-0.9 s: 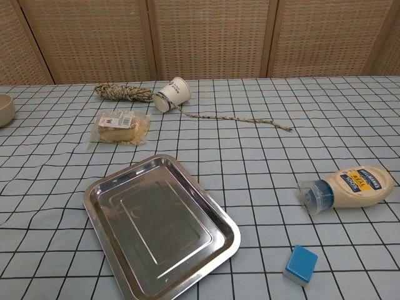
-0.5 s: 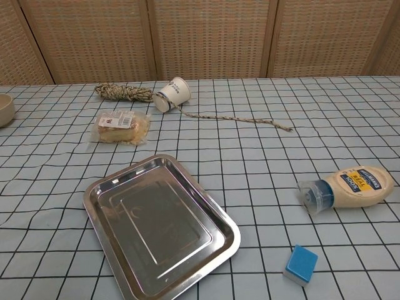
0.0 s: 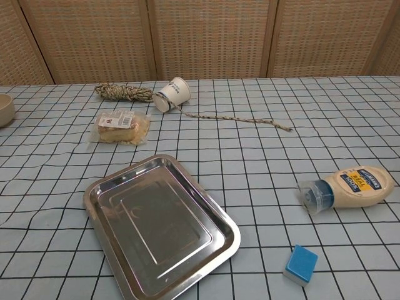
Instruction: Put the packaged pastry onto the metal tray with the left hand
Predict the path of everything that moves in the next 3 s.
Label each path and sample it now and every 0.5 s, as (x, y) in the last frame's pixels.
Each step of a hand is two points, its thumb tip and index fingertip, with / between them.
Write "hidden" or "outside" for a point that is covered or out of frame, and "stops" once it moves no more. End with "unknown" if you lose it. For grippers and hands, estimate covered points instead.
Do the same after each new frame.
packaged pastry: (121, 127) (121, 127) (121, 128) (130, 132) (158, 143) (158, 193) (159, 223)
left robot hand: outside (74, 133)/(94, 85) (114, 143)/(127, 104) (130, 143)/(138, 114) (146, 151)/(166, 110) (107, 172)/(149, 111) (83, 185)/(138, 111)

